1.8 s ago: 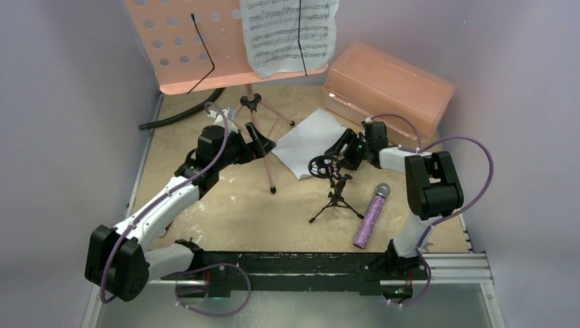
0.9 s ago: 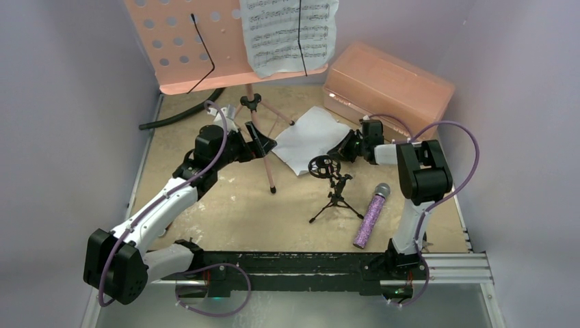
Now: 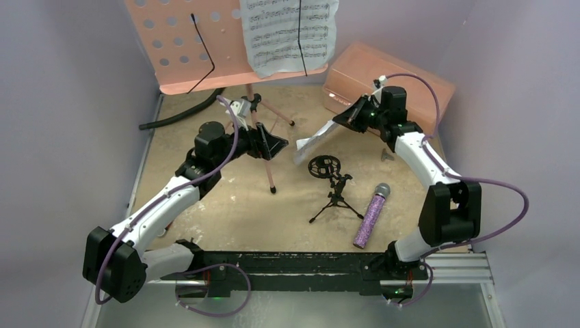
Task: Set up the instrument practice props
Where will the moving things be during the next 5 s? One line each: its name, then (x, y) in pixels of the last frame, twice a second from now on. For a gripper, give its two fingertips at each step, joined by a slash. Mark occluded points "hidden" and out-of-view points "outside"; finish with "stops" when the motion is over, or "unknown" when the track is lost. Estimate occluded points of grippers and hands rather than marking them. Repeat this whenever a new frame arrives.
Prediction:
loose sheet music page: (317, 140) (316, 139) (315, 136) (315, 133) (326, 136) (334, 142) (340, 149) (345, 148) (346, 147) (335, 134) (321, 121)
left gripper: (288, 142)/(261, 124) (299, 147)/(279, 129) (308, 150)/(293, 135) (305, 147)/(297, 140) (299, 143)/(296, 139) (299, 139)/(298, 136) (303, 137)/(302, 134) (306, 136)/(305, 131) (308, 137)/(301, 126) (294, 135)/(279, 122) (289, 143)/(266, 128)
right gripper: (333, 119)/(334, 121) (331, 118)/(333, 120) (329, 117)/(331, 119) (327, 115)/(329, 117) (328, 100)/(337, 98) (328, 110)/(342, 96) (326, 138)/(338, 113) (320, 146)/(327, 129) (322, 136)/(325, 129) (326, 121)/(328, 120) (328, 108)/(331, 107)

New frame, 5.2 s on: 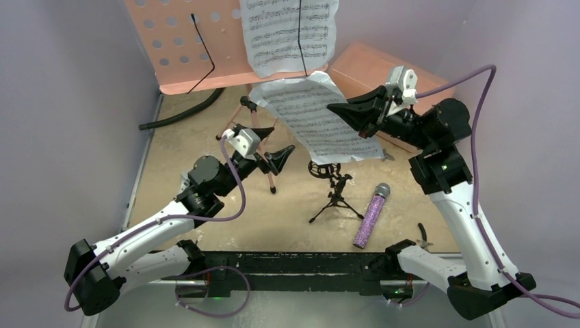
loose sheet music page: (315, 117) (311, 113) (307, 109) (305, 112) (303, 119) (301, 125) (302, 125) (311, 132) stops
left gripper: (295, 146)/(274, 128) (295, 145)/(273, 125) (295, 145)/(272, 122) (294, 142)/(275, 124) (292, 139)/(280, 128) (290, 135)/(285, 131) (287, 136)/(286, 134) (293, 139)/(291, 137) (294, 140)/(293, 138) (298, 146)/(287, 125) (287, 152)/(264, 129)
right gripper: (326, 106)/(330, 105) (327, 104)/(330, 103) (327, 101)/(331, 100) (327, 105)/(335, 100) (326, 111)/(341, 100) (325, 117)/(347, 100) (321, 137)/(342, 113) (318, 138)/(340, 123) (316, 136)/(324, 131) (315, 134)/(318, 133) (318, 130)/(320, 129)

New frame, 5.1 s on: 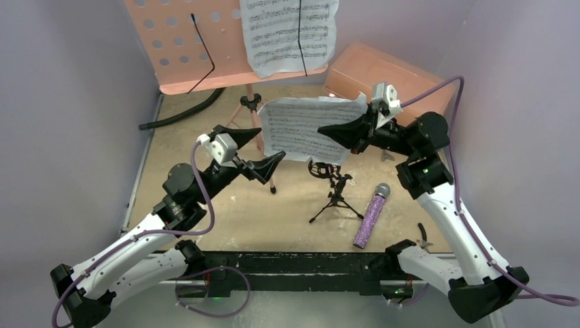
loose sheet music page: (310, 129) (314, 127) (312, 126) (310, 114) (315, 101) (317, 89) (315, 69) (306, 50) (294, 45) (291, 43) (289, 42)
left gripper: (285, 153)/(261, 130) (250, 152)/(237, 149) (224, 145)/(206, 139) (216, 152)/(197, 128) (198, 140)/(173, 118) (173, 117)/(143, 90) (158, 98)/(119, 66) (151, 73)/(117, 52) (175, 55)/(166, 56) (197, 59)/(190, 57) (205, 54)/(198, 51)
right gripper: (318, 130)/(321, 129) (320, 127)/(323, 126) (319, 125)/(322, 124) (316, 116)/(319, 115) (322, 108)/(324, 107) (322, 95)/(325, 94) (321, 74)/(325, 73) (314, 54)/(317, 52) (303, 42)/(305, 41) (300, 36)/(303, 35) (299, 35)/(301, 34)

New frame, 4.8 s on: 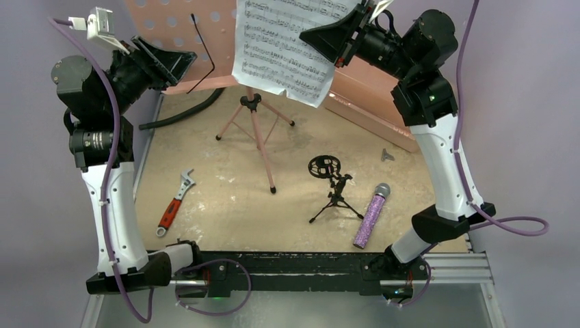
loose sheet music page: (290, 43) (288, 42) (283, 39) (279, 37) (276, 36) (272, 35) (264, 35) (255, 36) (242, 39) (224, 42) (211, 44)
left gripper: (197, 55)/(190, 53) (217, 51)/(211, 48) (217, 51)/(211, 47) (214, 49)/(210, 46) (216, 50)/(212, 47) (218, 52)/(215, 50) (219, 54)/(216, 52) stops
right gripper: (299, 35)/(302, 34) (298, 35)/(301, 34) (292, 32)/(295, 30) (288, 29)/(290, 28) (283, 28)/(286, 26) (279, 24)/(282, 23) (273, 26)/(276, 25) (265, 29)/(268, 28) (253, 33)/(255, 32) (235, 37)/(238, 35) (221, 39)/(223, 37)

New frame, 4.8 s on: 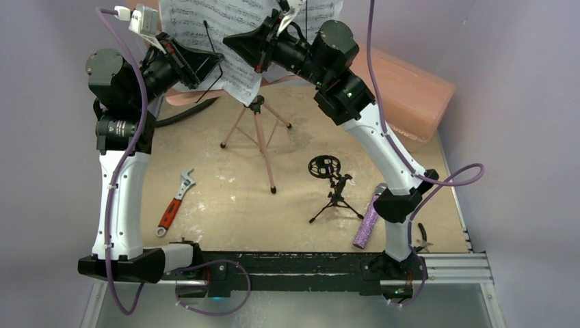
loose sheet music page: (214, 44) (207, 44) (203, 43) (200, 46) (197, 49) (197, 49) (198, 46) (199, 44) (196, 46) stops
left gripper: (223, 57)/(219, 54) (223, 57)/(219, 54) (223, 57)/(219, 55) (222, 57)/(218, 55) (218, 55)/(214, 53) (215, 54)/(211, 52) (214, 55)/(210, 52) (214, 56)/(209, 53) (214, 56)/(208, 52) (214, 56)/(207, 52) (217, 58)/(200, 47)
right gripper: (223, 40)/(226, 38) (218, 38)/(221, 36) (215, 36)/(217, 35) (214, 38)/(217, 37) (219, 40)/(221, 38) (230, 29)/(233, 28) (236, 17)/(239, 16) (235, 12)/(238, 10) (231, 13)/(234, 11) (229, 14)/(240, 8) (242, 19)/(264, 6)

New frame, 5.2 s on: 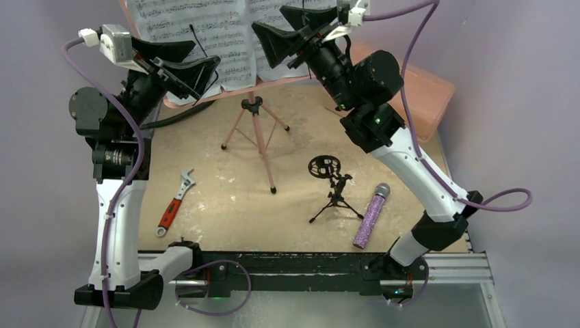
black microphone tripod: (333, 188) (333, 188) (333, 188) (333, 188) (333, 188) (333, 188) (333, 188) (330, 185) (319, 180) (314, 179) (314, 179)
left gripper: (219, 59)/(195, 43) (221, 59)/(193, 34) (230, 58)/(209, 32) (276, 85)/(256, 56) (323, 112)/(304, 80) (348, 173)/(331, 142) (327, 187)/(319, 164) (320, 188)/(316, 166) (318, 184)/(316, 162) (315, 177)/(311, 153) (304, 160)/(293, 132)
right gripper: (252, 24)/(280, 7) (275, 69)/(307, 46) (285, 96)/(315, 73) (301, 113)/(328, 94) (317, 130)/(341, 114) (331, 153)/(343, 132) (330, 169)/(335, 142) (322, 167)/(325, 140) (321, 166)/(317, 140) (321, 168)/(319, 144) (315, 159)/(332, 166)

